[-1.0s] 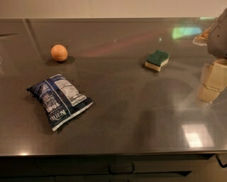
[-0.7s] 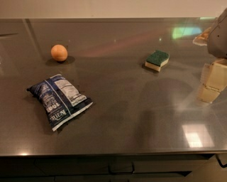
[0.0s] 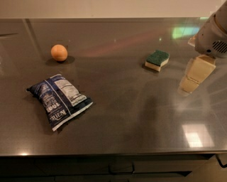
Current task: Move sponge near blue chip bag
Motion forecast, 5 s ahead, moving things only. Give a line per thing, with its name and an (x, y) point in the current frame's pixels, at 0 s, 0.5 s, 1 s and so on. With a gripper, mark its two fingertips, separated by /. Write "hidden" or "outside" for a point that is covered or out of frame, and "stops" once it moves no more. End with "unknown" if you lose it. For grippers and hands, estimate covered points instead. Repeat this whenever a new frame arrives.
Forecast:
green and yellow sponge: (157, 60) (157, 60) (157, 60) (157, 60) (157, 60) (157, 60) (157, 60) (157, 61) (155, 61) (148, 62) (141, 64)
robot gripper: (182, 93)/(189, 42) (172, 84)/(188, 41) (165, 78)/(183, 41) (159, 74)/(177, 42) (156, 71)/(174, 41) (154, 69)/(172, 41) (152, 70)/(170, 42) (152, 69)/(165, 50) (152, 67)/(159, 54) (147, 69)/(151, 56) (141, 72)/(144, 57)

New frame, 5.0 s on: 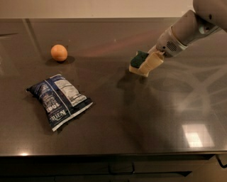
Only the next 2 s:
green and yellow sponge: (141, 64) (129, 74) (116, 84) (106, 90) (100, 95)
robot gripper: (141, 72)/(144, 57) (130, 82)/(130, 66) (118, 93)/(116, 76) (108, 100)/(106, 81) (102, 106)/(99, 85)

